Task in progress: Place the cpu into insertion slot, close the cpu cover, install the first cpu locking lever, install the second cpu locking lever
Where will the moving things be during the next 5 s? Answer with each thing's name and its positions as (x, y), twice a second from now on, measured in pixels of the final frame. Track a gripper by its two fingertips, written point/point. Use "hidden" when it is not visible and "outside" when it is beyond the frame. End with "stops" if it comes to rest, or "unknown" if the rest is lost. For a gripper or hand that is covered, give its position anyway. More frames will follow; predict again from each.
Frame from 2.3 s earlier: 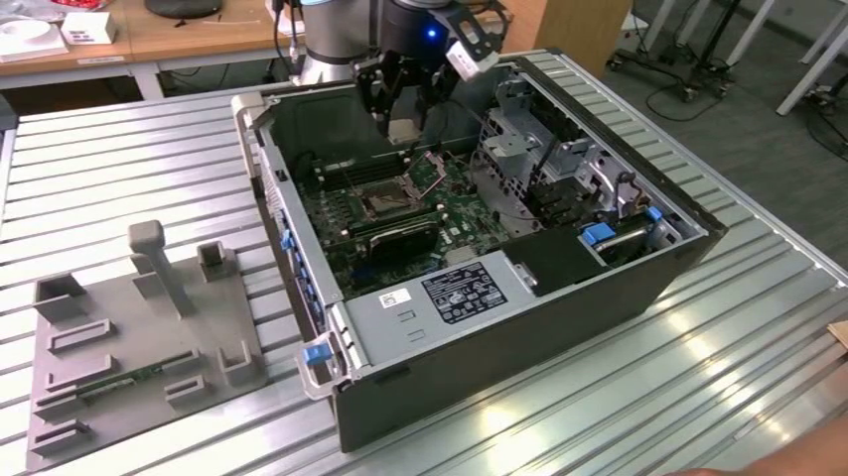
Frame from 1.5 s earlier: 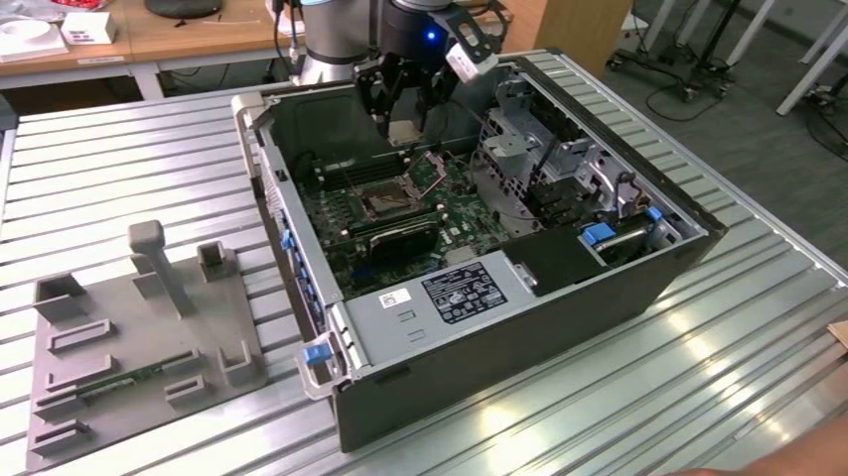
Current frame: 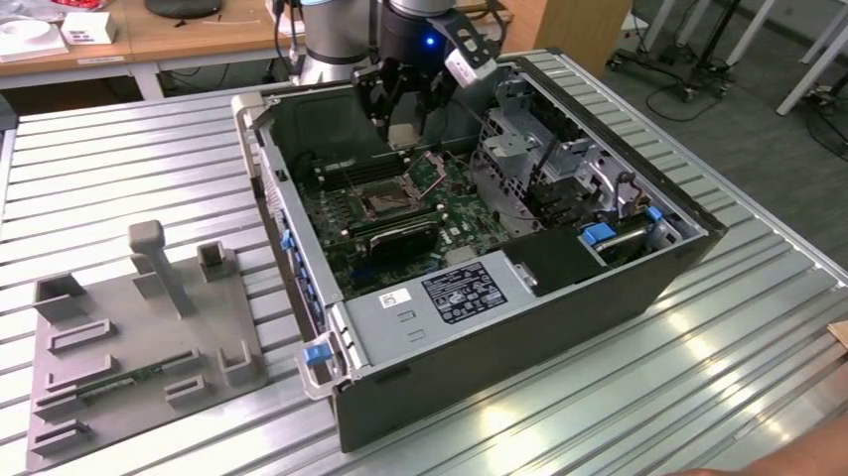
square silver CPU chip: (401, 135) (401, 138) (400, 139) (400, 140) (400, 142) (400, 144) (400, 145) stops

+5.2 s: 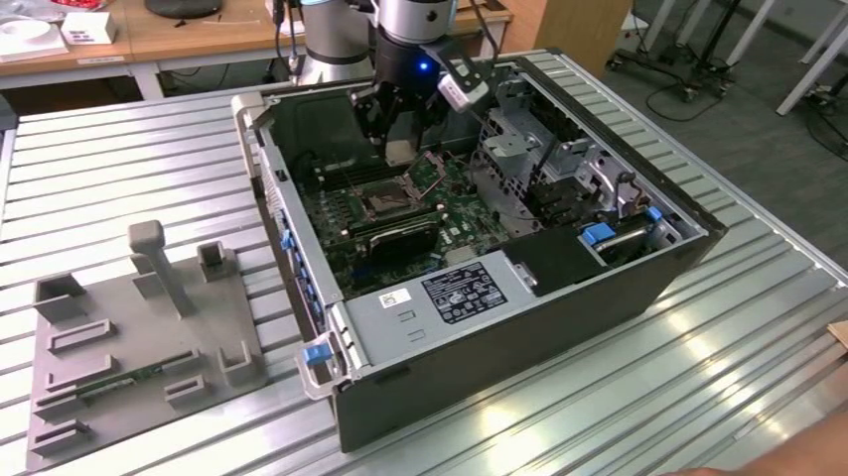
square silver CPU chip: (399, 152) (399, 154) (398, 156) (397, 159) (396, 162) (395, 164) (395, 166) (394, 168) stops
gripper: (413, 152)/(384, 158) (413, 152)/(384, 159) (412, 154)/(384, 161) (413, 157)/(384, 165) (411, 160)/(383, 168) (410, 161)/(382, 169) (409, 164)/(381, 171) (408, 166)/(380, 174) stops

